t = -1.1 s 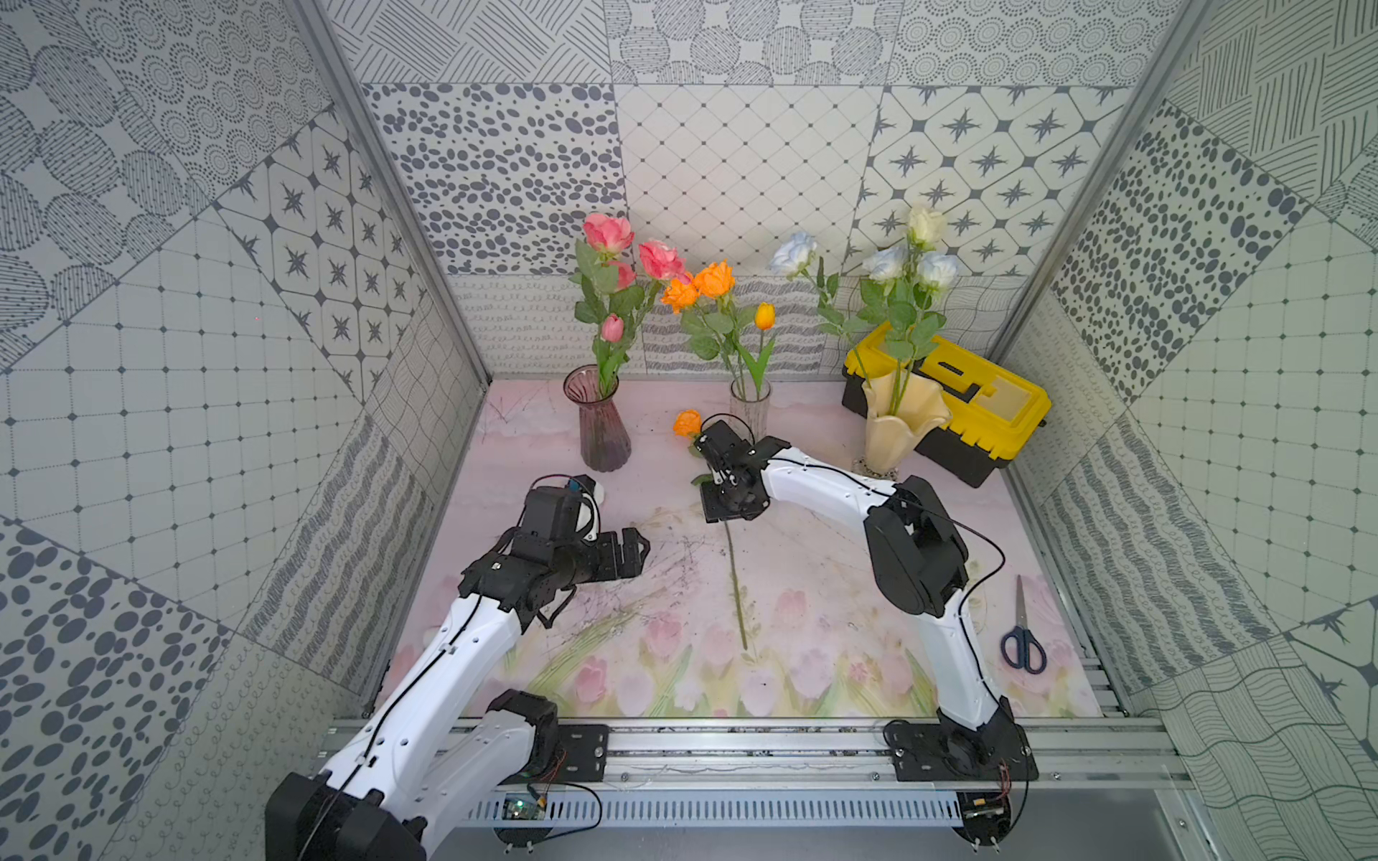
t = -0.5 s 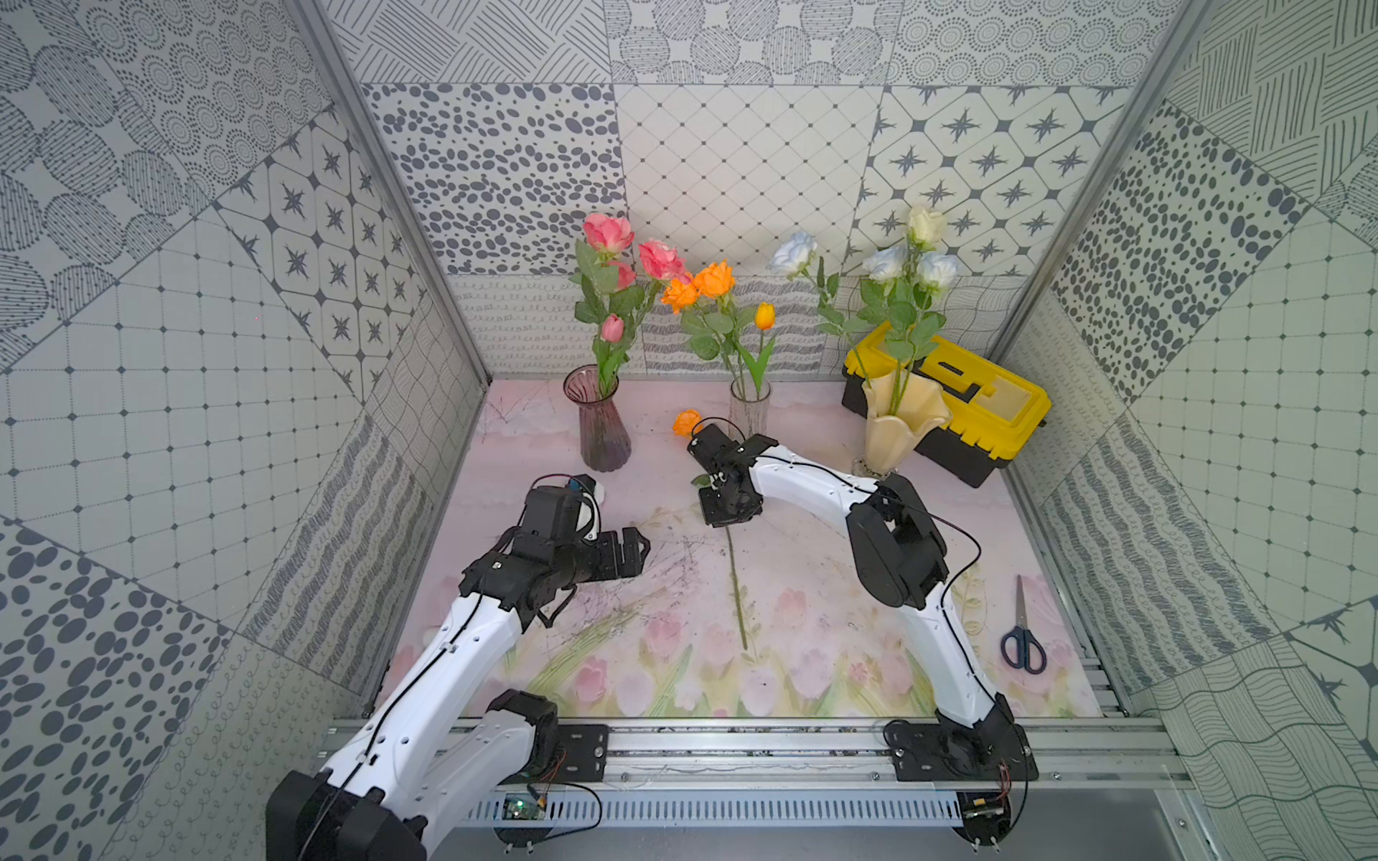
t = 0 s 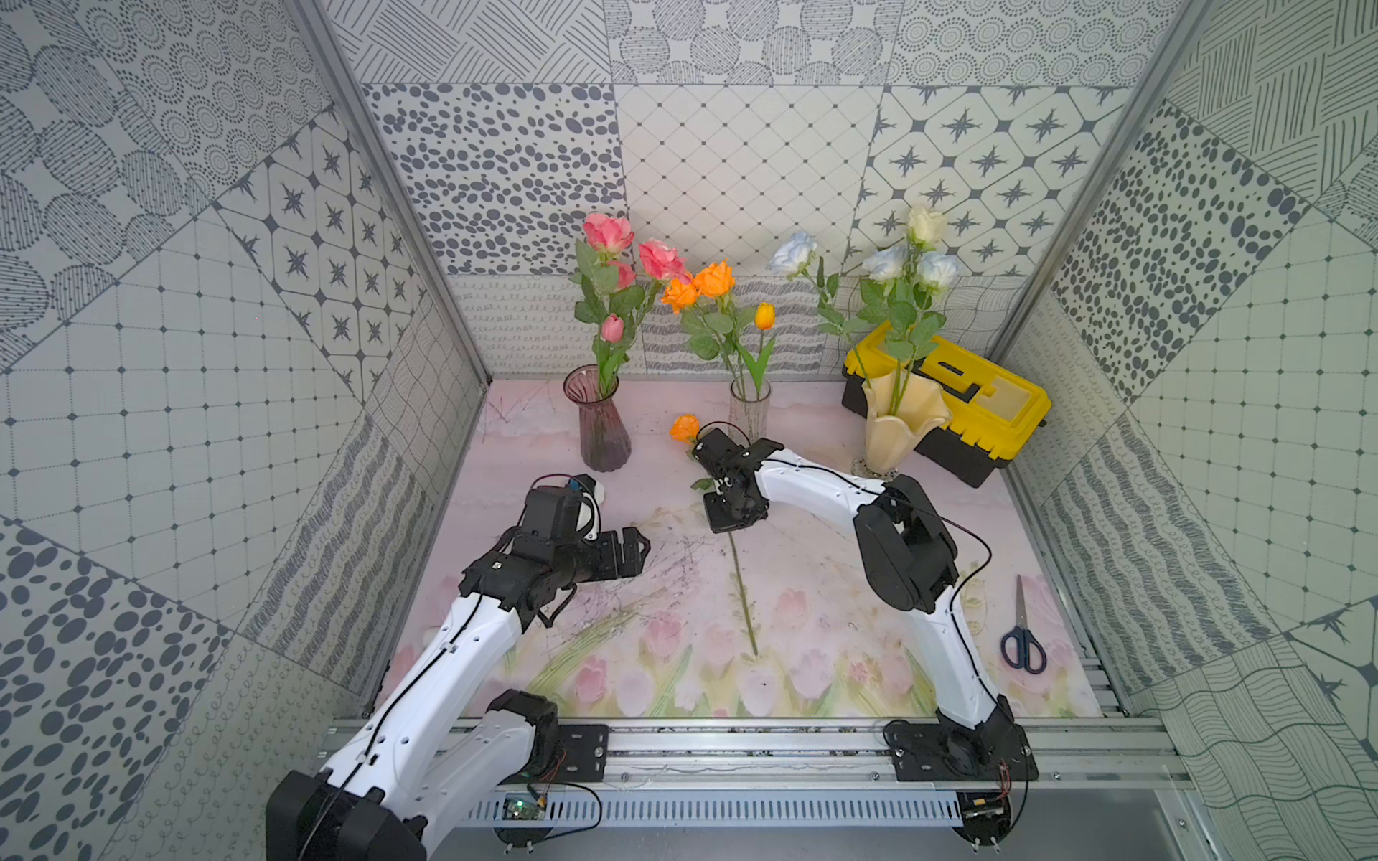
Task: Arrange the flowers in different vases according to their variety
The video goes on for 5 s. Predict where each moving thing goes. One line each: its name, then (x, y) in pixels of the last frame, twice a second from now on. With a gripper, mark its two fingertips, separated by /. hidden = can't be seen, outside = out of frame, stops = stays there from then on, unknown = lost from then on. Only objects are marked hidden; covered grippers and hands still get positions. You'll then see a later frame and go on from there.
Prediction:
long-stemmed orange rose: (721, 512) (713, 454) (745, 308) (742, 231) (735, 231) (726, 314) stops
robot's left gripper: (597, 551)/(648, 545) (597, 551)/(648, 545) (597, 551)/(648, 545) (597, 551)/(648, 545) (597, 551)/(648, 545) (597, 551)/(648, 545) (596, 552)/(647, 546) (587, 537)/(639, 536) (581, 525)/(633, 530) (572, 517)/(622, 518) (576, 513)/(625, 515)
robot's right gripper: (725, 525)/(727, 525) (724, 486)/(726, 485) (750, 368)/(753, 368) (752, 251)/(755, 251) (747, 268)/(750, 267) (734, 334)/(776, 326) (766, 371)/(826, 366) (838, 473)/(894, 471) (899, 498)/(955, 504) (891, 492)/(944, 497) (885, 487)/(936, 491)

